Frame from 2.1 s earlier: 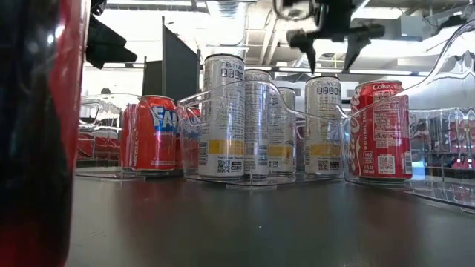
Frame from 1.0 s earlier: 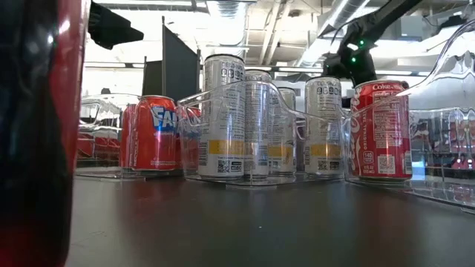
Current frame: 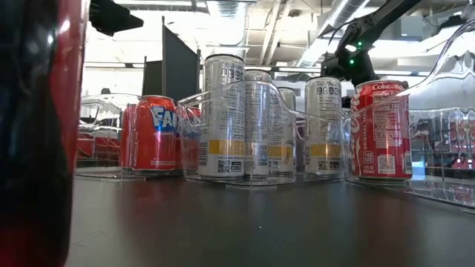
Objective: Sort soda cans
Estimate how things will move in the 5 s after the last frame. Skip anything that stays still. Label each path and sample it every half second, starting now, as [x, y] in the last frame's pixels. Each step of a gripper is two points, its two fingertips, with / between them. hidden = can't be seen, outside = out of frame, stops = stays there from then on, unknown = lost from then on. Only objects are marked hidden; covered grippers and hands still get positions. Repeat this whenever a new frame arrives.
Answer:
right gripper: [358, 120]/[390, 117] [356, 123]/[388, 121] [354, 127]/[385, 124] [353, 130]/[383, 128] [353, 130]/[383, 128] [353, 132]/[383, 130] [353, 134]/[383, 132] [353, 137]/[383, 134] [353, 139]/[383, 137] stops

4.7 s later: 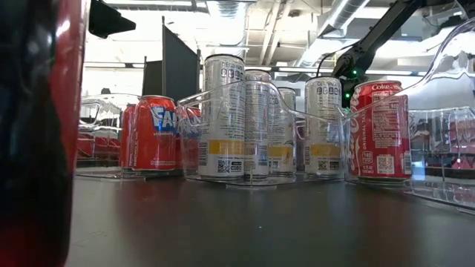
red Coca-Cola can: hidden hidden hidden hidden hidden hidden [379, 96] [374, 83] [370, 50] [406, 27] [439, 54]
left gripper: [136, 26]/[122, 14] [136, 26]/[122, 14] [136, 26]/[122, 14] [136, 26]/[122, 14] [136, 26]/[122, 14] [136, 26]/[122, 14] [136, 26]/[122, 14] [136, 24]/[122, 11] [142, 47]/[132, 35] [146, 62]/[141, 49] [150, 62]/[145, 48]
right gripper: [353, 142]/[381, 139] [354, 142]/[380, 139] [354, 141]/[380, 139] [353, 138]/[379, 136] [352, 134]/[379, 132] [357, 118]/[385, 116] [363, 93]/[394, 92] [360, 75]/[392, 74] [356, 38]/[391, 41] outside [426, 59]/[474, 56]

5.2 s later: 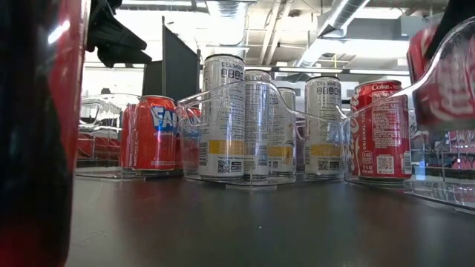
red Coca-Cola can: [445, 76] [442, 118] [444, 130] stops
left gripper: [151, 60]/[146, 45] [151, 60]/[146, 46] [151, 61]/[146, 48] [150, 62]/[145, 50] [150, 62]/[145, 50] [149, 62]/[145, 50] [148, 49]/[137, 30] [143, 47]/[128, 25] [136, 57]/[119, 37] [134, 59]/[120, 43] [131, 62]/[120, 49]
right gripper: [426, 59]/[474, 56] [411, 101]/[466, 96] [408, 116]/[468, 110] [407, 114]/[472, 108] [409, 95]/[470, 89] [413, 59]/[466, 55] outside outside outside outside outside

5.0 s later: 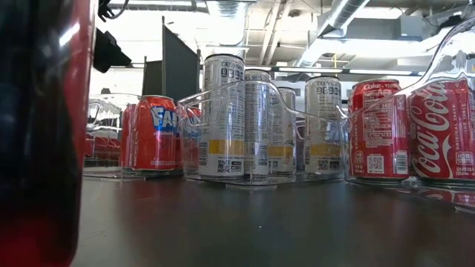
red and black soda can: [37, 130] [30, 127] [22, 125] [36, 79] [59, 11] hidden hidden [411, 12] [418, 40] [425, 69] [413, 102]

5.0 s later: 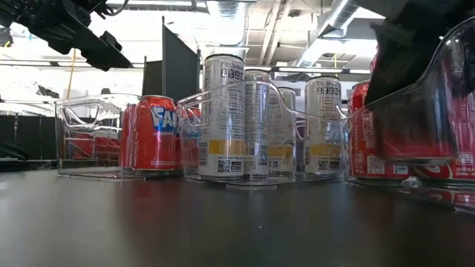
red and black soda can: [413, 102] [409, 122] stops
left gripper: [132, 65]/[122, 48] [132, 65]/[122, 48] [132, 65]/[122, 48] [132, 65]/[122, 48] [128, 61]/[123, 43] [90, 52]/[107, 28] [9, 33]/[42, 7] outside outside outside outside
right gripper: [367, 108]/[459, 98] [361, 128]/[453, 117] [356, 126]/[459, 116] [359, 97]/[455, 88] [367, 60]/[436, 56] outside outside outside outside outside outside

